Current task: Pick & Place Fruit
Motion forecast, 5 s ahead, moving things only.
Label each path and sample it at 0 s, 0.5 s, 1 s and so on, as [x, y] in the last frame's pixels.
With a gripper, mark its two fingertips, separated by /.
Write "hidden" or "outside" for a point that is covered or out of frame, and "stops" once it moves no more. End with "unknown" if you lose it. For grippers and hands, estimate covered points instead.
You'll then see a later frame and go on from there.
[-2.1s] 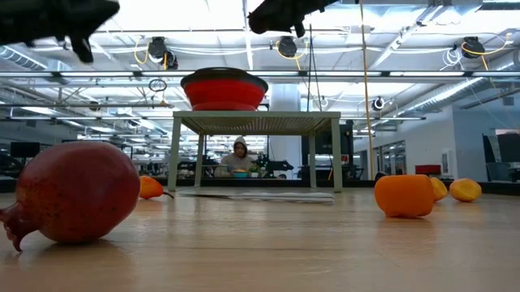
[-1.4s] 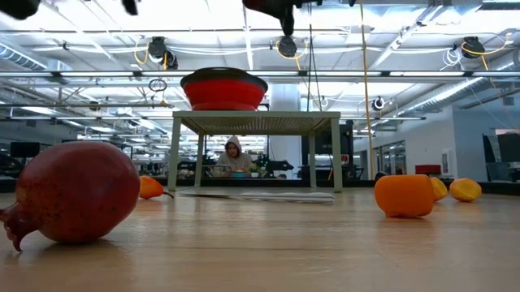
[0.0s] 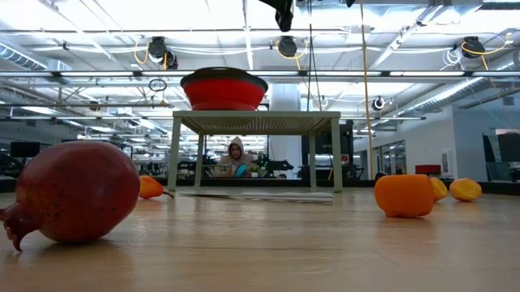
dark red round fruit: hidden hidden hidden hidden hidden hidden hidden hidden [245, 0] [237, 13] [234, 27]
robot's left gripper: outside outside outside outside outside outside outside outside outside [239, 2]/[245, 11] [236, 21]/[243, 28]
robot's right gripper: outside outside outside outside outside outside outside outside outside/[250, 8] outside/[256, 23] [258, 10]/[259, 24]

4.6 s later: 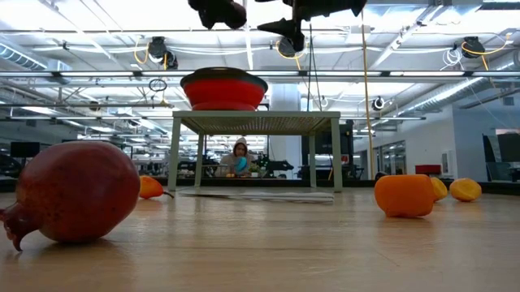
dark red round fruit: [235, 16] [234, 30] [234, 37] [235, 37] [235, 38] [241, 49] [239, 64] hidden hidden hidden hidden
robot's left gripper: [238, 7]/[244, 17] [236, 25]/[243, 32] [235, 32]/[242, 37] [236, 32]/[244, 35] [236, 36]/[244, 37] [242, 46]/[250, 44] [240, 67]/[248, 64] [237, 71]/[247, 66] [241, 79]/[251, 75] stops
robot's right gripper: outside/[257, 25] [260, 12]/[261, 22] [277, 20]/[277, 21] [303, 9]/[304, 9] [329, 3]/[329, 3] [343, 12]/[343, 12] [353, 22]/[353, 22] [366, 28]/[366, 28] [367, 27]/[367, 27] stops

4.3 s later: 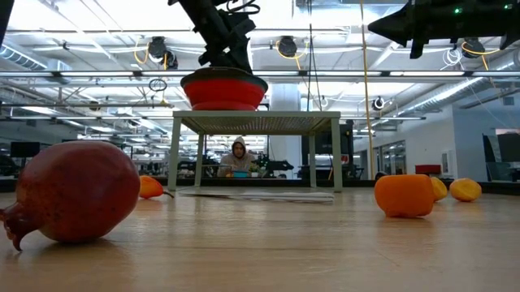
robot's left gripper: [240, 80]/[250, 75] [240, 80]/[250, 76] [239, 81]/[249, 76] [237, 76]/[248, 72] [226, 28]/[237, 18] [221, 10]/outside outside [226, 0]/outside outside outside [121, 4]/[120, 2]
robot's right gripper: [367, 27]/[367, 27] [368, 24]/[368, 24] [368, 23]/[368, 23] [368, 23]/[368, 23] [367, 28]/[367, 28] [365, 46]/[365, 46] [365, 59]/[365, 59] [369, 56]/[369, 56] [377, 29]/[377, 29] [369, 4]/[369, 4] outside

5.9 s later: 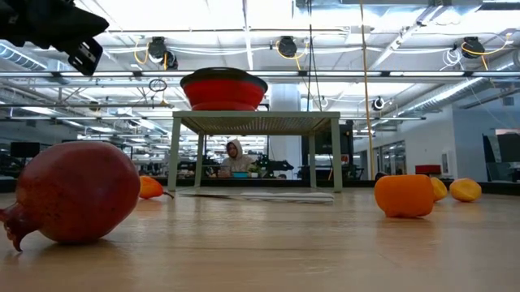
robot's left gripper: [106, 25]/[105, 23] [104, 31]/[103, 30] [108, 36]/[107, 34] [106, 44]/[106, 43] [106, 40]/[105, 39] [107, 20]/[107, 20] [110, 37]/[109, 36] [103, 53]/[102, 52] [106, 59]/[105, 58] [111, 62]/[109, 61] [111, 65]/[110, 63]
robot's right gripper: outside [351, 16]/[351, 17] [378, 67]/[360, 80] [405, 74]/[365, 101] [420, 101]/[374, 123] [410, 102]/[369, 125] [404, 103]/[368, 126] [412, 127]/[373, 144] [420, 159]/[374, 167] [417, 186]/[370, 189] [420, 205]/[372, 203]

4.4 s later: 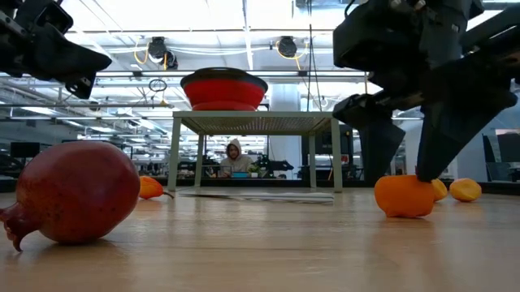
orange tangerine: [404, 195] [402, 195] [371, 164] [340, 132] [315, 107] hidden hidden hidden hidden hidden hidden
robot's right gripper: [416, 180]/[370, 184] [422, 205]/[373, 204] [408, 201]/[370, 199] [397, 192]/[366, 192] [285, 75]/[271, 90] outside outside outside outside outside outside

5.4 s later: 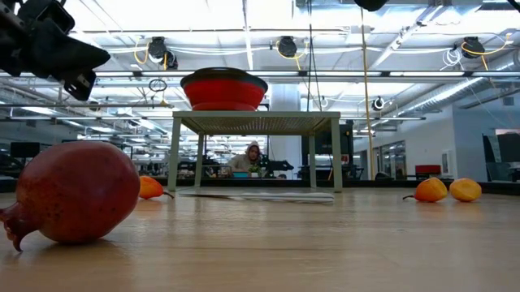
orange tangerine: hidden hidden hidden hidden [212, 44] [221, 44] [240, 22] [275, 2] [279, 8] [284, 15] [287, 19]
robot's left gripper: [107, 57]/[105, 55] [110, 57]/[109, 55] [110, 57]/[109, 55] [110, 57]/[109, 55] [110, 59]/[109, 57] [110, 59]/[109, 57] [110, 59]/[109, 57] [110, 58]/[109, 56] [118, 64]/[117, 63] [120, 67]/[119, 65] [122, 69]/[121, 67]
robot's right gripper: outside outside outside outside [196, 4]/[202, 33] [210, 36]/[222, 51] [229, 11]/[241, 21] outside/[282, 1] [280, 2]/[286, 12] [282, 12]/[287, 23] [278, 15]/[282, 27]

